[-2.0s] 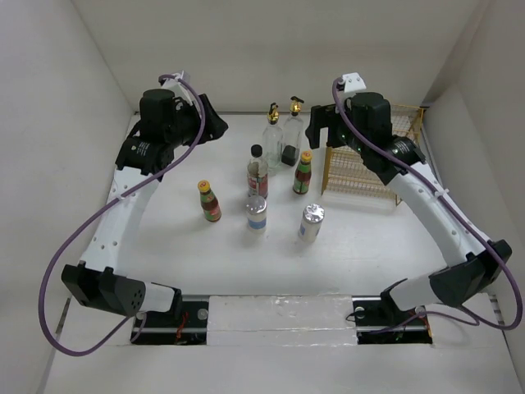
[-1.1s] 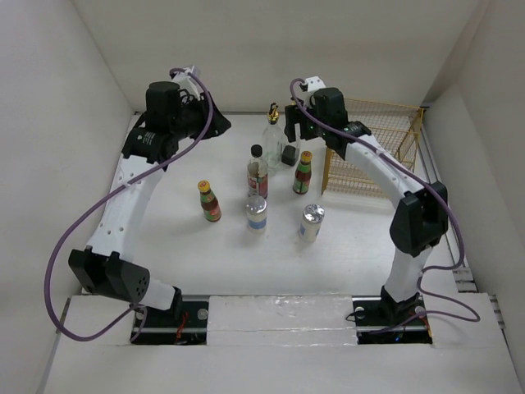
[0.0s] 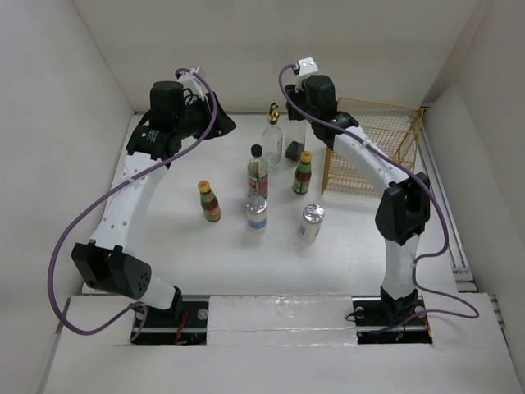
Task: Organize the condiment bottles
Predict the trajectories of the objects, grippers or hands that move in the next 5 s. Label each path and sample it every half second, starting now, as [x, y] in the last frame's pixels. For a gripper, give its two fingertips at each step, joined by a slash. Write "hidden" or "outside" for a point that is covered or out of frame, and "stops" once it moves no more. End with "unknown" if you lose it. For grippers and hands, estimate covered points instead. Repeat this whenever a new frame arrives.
gold-spout glass bottle with dark contents: [297, 131] [328, 81] [381, 88] [383, 90] [358, 113] [354, 124] stops
robot's left gripper: [223, 126]/[235, 124] [227, 127]/[237, 126] [230, 128]/[239, 126] [230, 127]/[240, 125] [229, 127]/[241, 125] [224, 129]/[240, 126] [214, 126]/[233, 122] [200, 124]/[206, 123] [211, 139]/[224, 137] [215, 141]/[227, 138] [216, 141]/[228, 139]
robot's right gripper: [289, 104]/[299, 101] [344, 29]/[357, 29] [398, 30]/[412, 33] [398, 44]/[410, 48] [366, 77]/[377, 82] [360, 94]/[370, 99] [363, 74]/[387, 86] [341, 81]/[347, 81] [274, 130]/[291, 120] [262, 124]/[275, 115] [259, 117]/[272, 109]

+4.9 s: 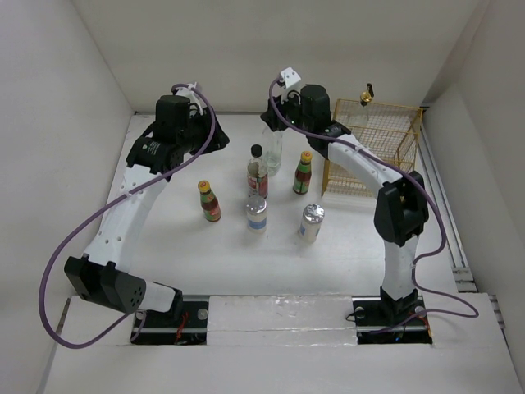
clear gold-spout glass bottle: [272, 144] [274, 142] [290, 104] [375, 63] [426, 75] [424, 90] [418, 95] [394, 118] [387, 125] stops
robot's left gripper: [215, 141]/[228, 139] [216, 141]/[228, 139] [216, 139]/[229, 137] [222, 138]/[234, 136] [228, 139]/[239, 137] [235, 141]/[247, 139] [235, 138]/[250, 137] [234, 134]/[248, 132] [231, 132]/[246, 130] [217, 130]/[225, 128] [204, 122]/[214, 120]
robot's right gripper: [260, 117]/[269, 111] [263, 119]/[271, 115] [268, 83]/[278, 79] outside [457, 23]/[469, 29] [448, 39]/[459, 45] [438, 46]/[449, 52] [398, 89]/[409, 92] [387, 96]/[411, 104] [344, 107]/[345, 107] [256, 156]/[275, 145]

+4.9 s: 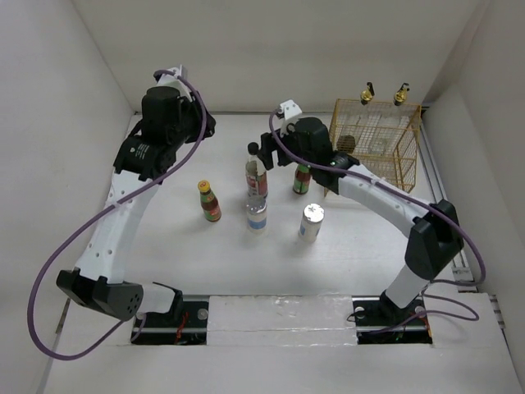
black-capped bottle with red label: [256, 173] [257, 175] [260, 170] [325, 123] [357, 121] [361, 128] [360, 130] [354, 143] stops
robot's left gripper: [204, 122]/[214, 120] [203, 127]/[214, 125] [206, 133]/[217, 131] [211, 132]/[221, 130] [216, 132]/[226, 130] [219, 131]/[229, 129] [220, 132]/[232, 130] [221, 132]/[235, 130] [220, 132]/[235, 129] [216, 138]/[234, 135] [216, 139]/[234, 136]
robot's right gripper: [258, 154]/[278, 143] [245, 160]/[260, 149] [245, 150]/[253, 145] [322, 74]/[332, 72] [362, 79]/[373, 80] [369, 85]/[380, 86] [368, 81]/[378, 82] [356, 116]/[366, 117] [348, 112]/[376, 114] [326, 141]/[356, 136] [308, 216]/[334, 207]

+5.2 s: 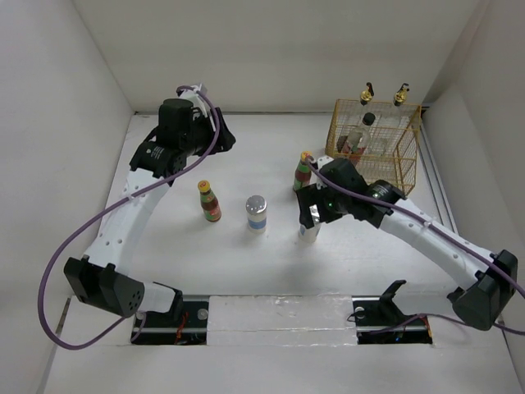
white shaker with silver lid: [311, 223] [317, 218] [371, 179] [391, 154] [389, 138] [374, 155] stops
silver-lidded shaker with blue label: [256, 214] [256, 214] [256, 214] [256, 214] [256, 214] [256, 214] [256, 214] [256, 214] [256, 214] [261, 210] [276, 195]
robot's left gripper: [216, 141]/[234, 138] [218, 140]/[235, 138] [219, 140]/[236, 138] [222, 141]/[238, 139] [221, 140]/[238, 138] [222, 141]/[238, 138] [222, 142]/[238, 140] [221, 132]/[231, 130] [213, 122]/[232, 119] [214, 128]/[233, 125] [215, 128]/[234, 126]
robot's right gripper: [301, 220]/[326, 211] [301, 213]/[319, 207] [367, 159]/[387, 162] [399, 119]/[418, 126] [393, 115]/[411, 121] [372, 136]/[389, 141] [370, 135]/[393, 142] [366, 138]/[366, 138] [257, 214]/[277, 195] [244, 209]/[258, 195] [265, 185]/[280, 174]

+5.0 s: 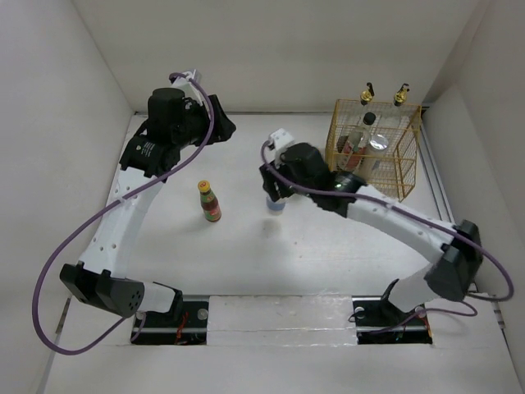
silver-lidded shaker with blue label: [276, 195] [402, 126] [417, 134] [403, 143] [390, 159] stops
yellow-capped sauce bottle, green label: hidden [303, 174] [303, 174] [303, 174] [303, 174] [303, 174] [303, 174] [303, 174] [316, 168] [354, 152] [353, 170]
robot's left gripper: [215, 128]/[234, 126] [217, 131]/[236, 128] [217, 132]/[236, 130] [217, 137]/[235, 135] [212, 137]/[232, 135] [210, 136]/[230, 133] [217, 132]/[224, 131] [217, 133]/[227, 131] [213, 132]/[228, 129] [210, 124]/[228, 122] [215, 124]/[233, 122]
robot's right gripper: [265, 185]/[281, 174] [407, 96]/[431, 101] [425, 106]/[444, 114] [412, 117]/[430, 125] [390, 138]/[407, 143] [395, 129]/[415, 136] [320, 146]/[342, 141] [296, 161]/[314, 155] [311, 154]/[321, 151] [359, 125]/[371, 124] [352, 152]/[363, 151]

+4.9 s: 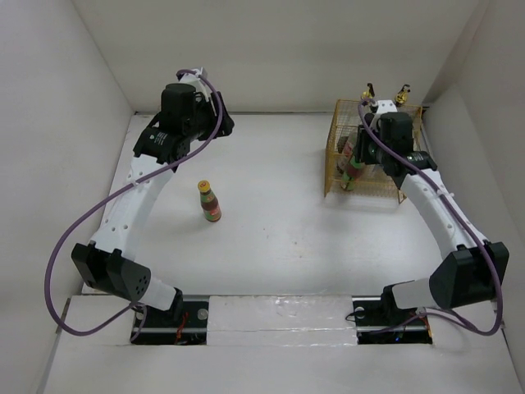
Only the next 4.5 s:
yellow-capped sauce bottle, red-green label: [209, 203] [209, 203] [209, 203] [209, 203] [213, 202] [315, 156] [393, 145] [397, 159] [390, 167] [387, 172]
robot's left gripper: [215, 124]/[232, 122] [216, 124]/[233, 122] [189, 119]/[207, 109] [167, 141]/[184, 127] [170, 144]/[188, 130] [192, 133]/[212, 123] [239, 127]/[260, 124] [242, 127]/[266, 124] [242, 129]/[267, 127] [244, 130]/[269, 127]
robot's right gripper: [354, 151]/[365, 150] [346, 136]/[373, 134] [249, 167]/[262, 154] [204, 211]/[216, 189] [199, 195]/[205, 186] [296, 122]/[308, 115] [404, 119]/[420, 120] [397, 134]/[410, 136] [386, 158]/[399, 160] [385, 147]/[414, 153]

